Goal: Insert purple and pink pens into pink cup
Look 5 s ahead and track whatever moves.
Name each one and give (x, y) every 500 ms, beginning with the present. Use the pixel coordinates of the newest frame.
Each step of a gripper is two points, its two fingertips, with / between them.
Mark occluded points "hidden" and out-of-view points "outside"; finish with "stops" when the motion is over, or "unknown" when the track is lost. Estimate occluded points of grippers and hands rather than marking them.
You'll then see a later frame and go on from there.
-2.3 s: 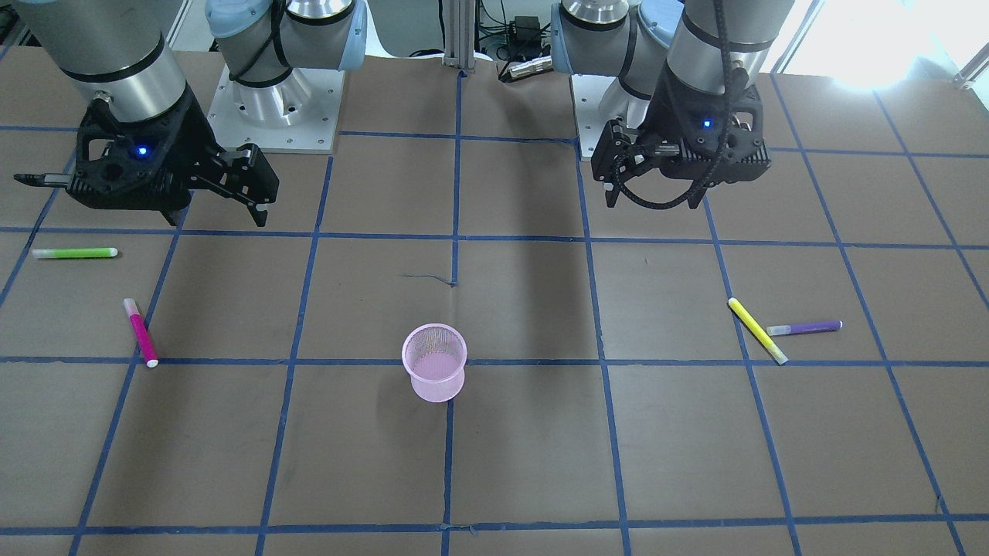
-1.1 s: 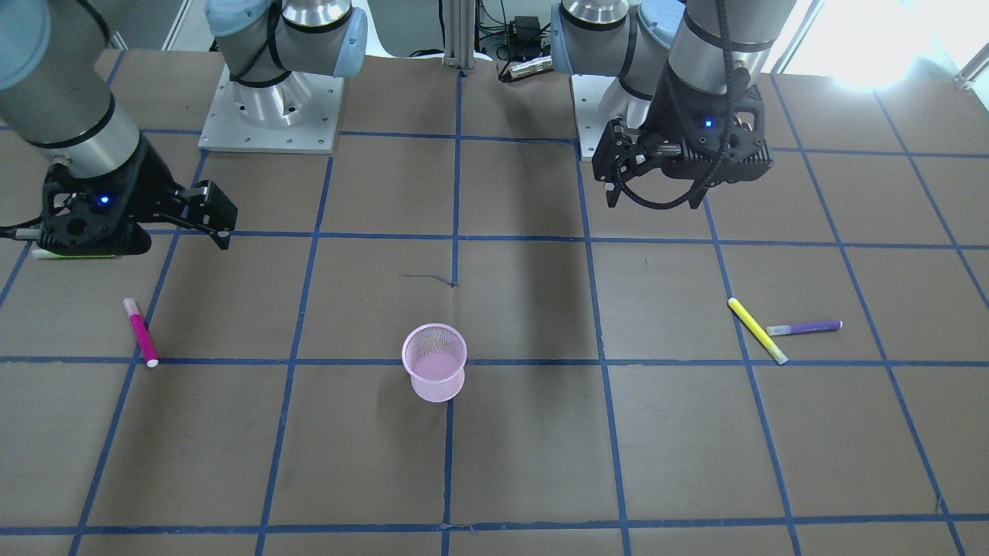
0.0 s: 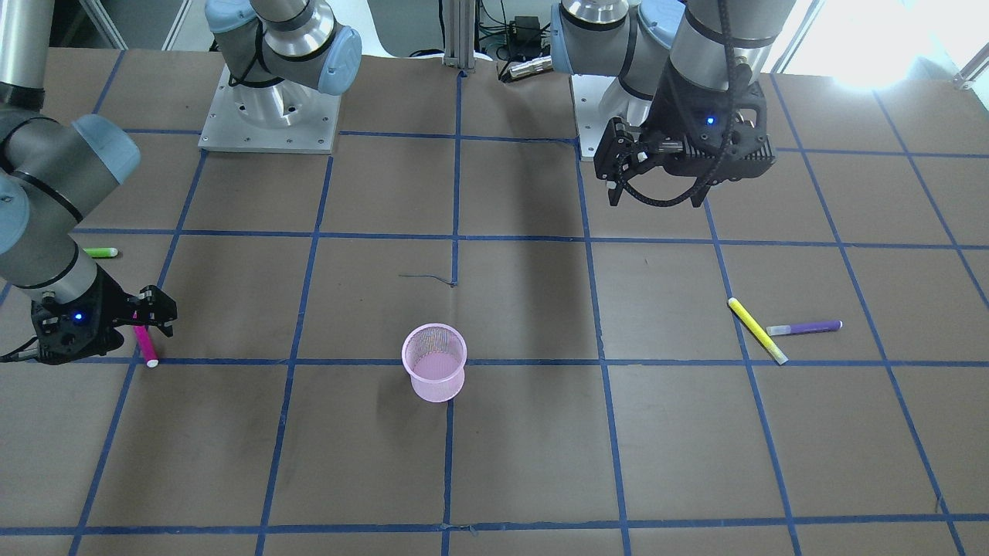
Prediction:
pink pen: (141, 332) (138, 333) (139, 334) (183, 337) (227, 340) (309, 339) (416, 334) (434, 353) (435, 361) stops
robot's left gripper: (689, 204)/(615, 203) (688, 204)/(614, 203) (687, 204)/(613, 203) (691, 203)/(615, 199) (687, 205)/(613, 203) (699, 209)/(625, 204) (773, 223)/(700, 206) (846, 241)/(781, 209) (868, 270)/(817, 227) (875, 311)/(838, 263) (866, 330)/(837, 283)
robot's right gripper: (169, 331)/(107, 347) (170, 348)/(116, 363) (150, 353)/(126, 360) (124, 365)/(113, 368) (196, 380)/(183, 385) (337, 337)/(322, 343) (429, 344)/(415, 350) (451, 376)/(438, 382) (446, 370)/(434, 376) (442, 380)/(429, 385) (445, 375)/(387, 396)

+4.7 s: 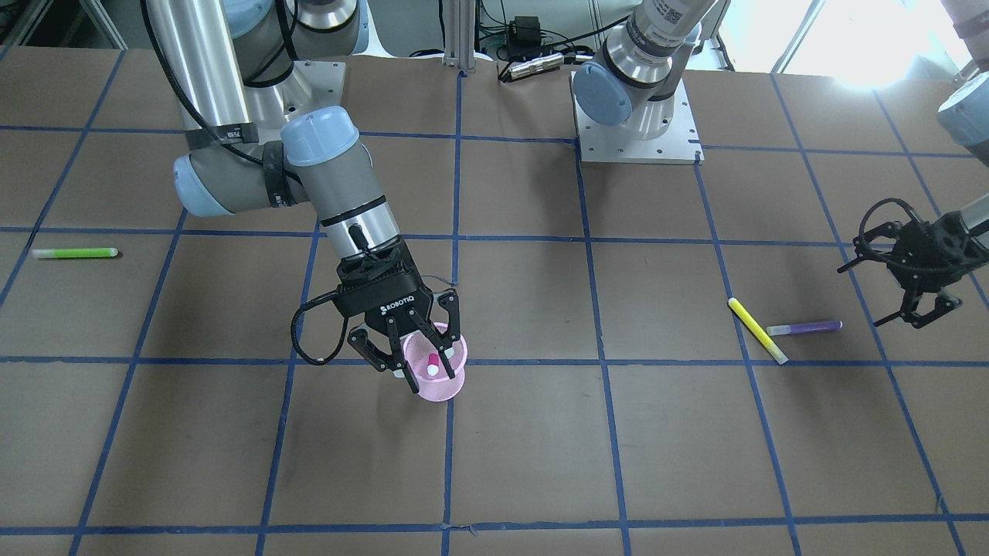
purple pen: (805, 327) (805, 327) (805, 327) (805, 328) (805, 328) (809, 327) (820, 319) (777, 298) (706, 269) (634, 247) (553, 258)
robot's left gripper: (874, 321)/(840, 273) (856, 335)/(831, 288) (836, 340)/(817, 295) (836, 346)/(819, 308) (827, 338)/(821, 324) (830, 334)/(826, 325) (843, 319)/(841, 315) (845, 297)/(842, 292) (772, 254)/(769, 249) (654, 220)/(649, 216) (553, 220)/(547, 218)
robot's right gripper: (444, 379)/(422, 388) (424, 380)/(353, 402) (323, 351)/(245, 359) (302, 281)/(226, 283) (278, 274)/(202, 273) (257, 288)/(180, 284) (240, 292)/(161, 285) (242, 303)/(164, 297) stops

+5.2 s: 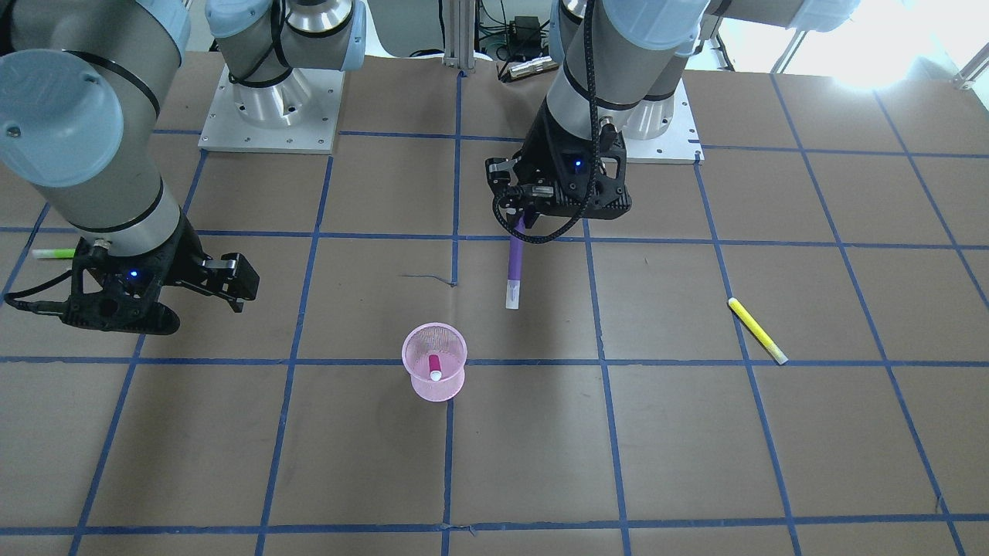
purple pen: (515, 263) (472, 269) (429, 275) (427, 295) (435, 319) (428, 345) stops
robot's left gripper: (520, 223)/(514, 223) (454, 220)/(449, 222) (418, 241)/(413, 244) (432, 278)/(428, 282) (437, 291)/(433, 295) (453, 279)/(424, 309) (482, 275)/(439, 313) (553, 262)/(498, 285) (633, 246)/(564, 250) (677, 233)/(602, 228) (684, 233)/(609, 228)

